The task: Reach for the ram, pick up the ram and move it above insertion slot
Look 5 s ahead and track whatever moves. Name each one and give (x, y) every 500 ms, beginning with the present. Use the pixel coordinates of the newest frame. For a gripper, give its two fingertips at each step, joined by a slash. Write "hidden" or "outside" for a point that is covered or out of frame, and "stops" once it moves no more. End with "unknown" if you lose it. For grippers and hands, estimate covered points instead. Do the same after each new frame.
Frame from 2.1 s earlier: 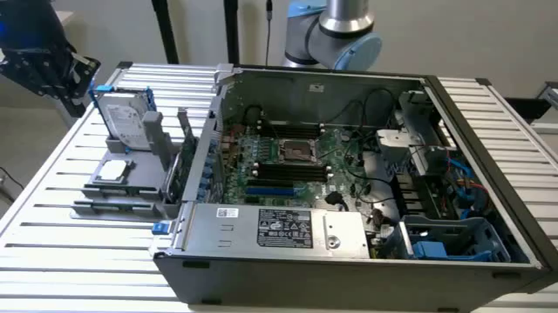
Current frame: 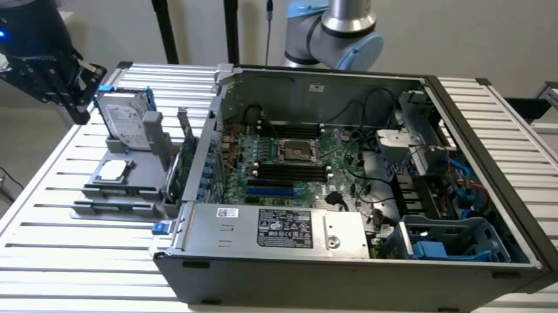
black gripper: (81, 124)/(85, 122) (83, 131)/(87, 128) (85, 136)/(89, 134) (86, 139)/(90, 137) (86, 140)/(90, 138) (86, 141)/(91, 139) stops

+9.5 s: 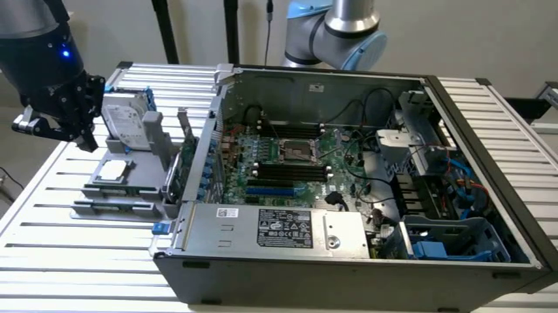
black gripper: (89, 151)/(93, 148) (89, 152)/(93, 148) (90, 152)/(93, 149) (89, 155)/(94, 148) (87, 159)/(96, 148) (86, 162)/(97, 147) (86, 165)/(98, 148) (88, 171)/(100, 153) (90, 176)/(102, 158) (92, 180)/(103, 163) (95, 185)/(105, 168)

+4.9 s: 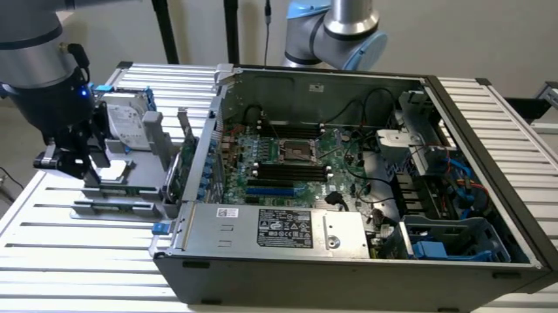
black gripper: (94, 184)/(105, 167) (96, 188)/(107, 171) (98, 191)/(109, 174) (100, 195)/(111, 178) (103, 198)/(113, 181) (105, 201)/(115, 183) (108, 204)/(117, 186) (110, 206)/(119, 189) (113, 208)/(121, 192) (115, 210)/(123, 193) (117, 211)/(124, 195)

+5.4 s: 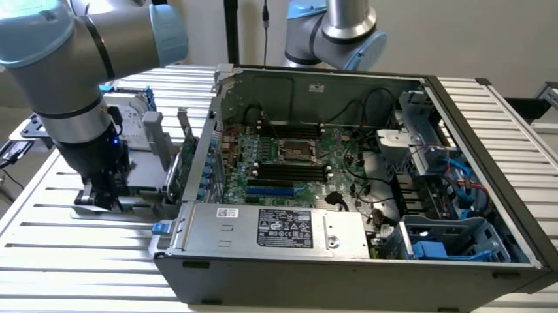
black gripper: (117, 211)/(125, 195) (117, 212)/(125, 196) (118, 212)/(125, 197) (119, 211)/(125, 199) (120, 210)/(125, 201) (121, 209)/(124, 203) (123, 208)/(124, 204) (123, 208)/(124, 204) (123, 207)/(124, 204) (123, 206)/(124, 203) (119, 198)/(121, 195)

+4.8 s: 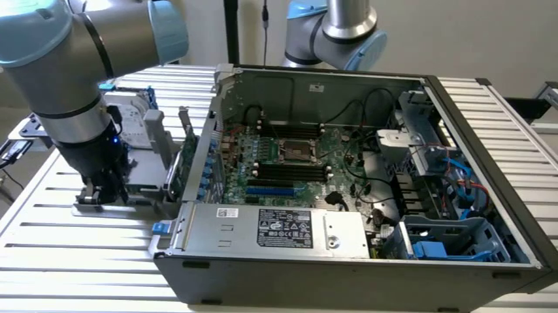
green RAM stick: (114, 202) (109, 193) (103, 185) (99, 177) (93, 167) (88, 158) (85, 146) (85, 127) (96, 119) (110, 113) (123, 106)
black gripper: (121, 202)/(123, 198) (116, 193)/(118, 190) (112, 185)/(113, 181) (107, 177)/(109, 173) (104, 167)/(105, 164) (99, 158)/(102, 155) (97, 146)/(99, 142) (98, 127)/(99, 124) (108, 119)/(110, 115) (121, 113)/(123, 109) (134, 107)/(136, 104)

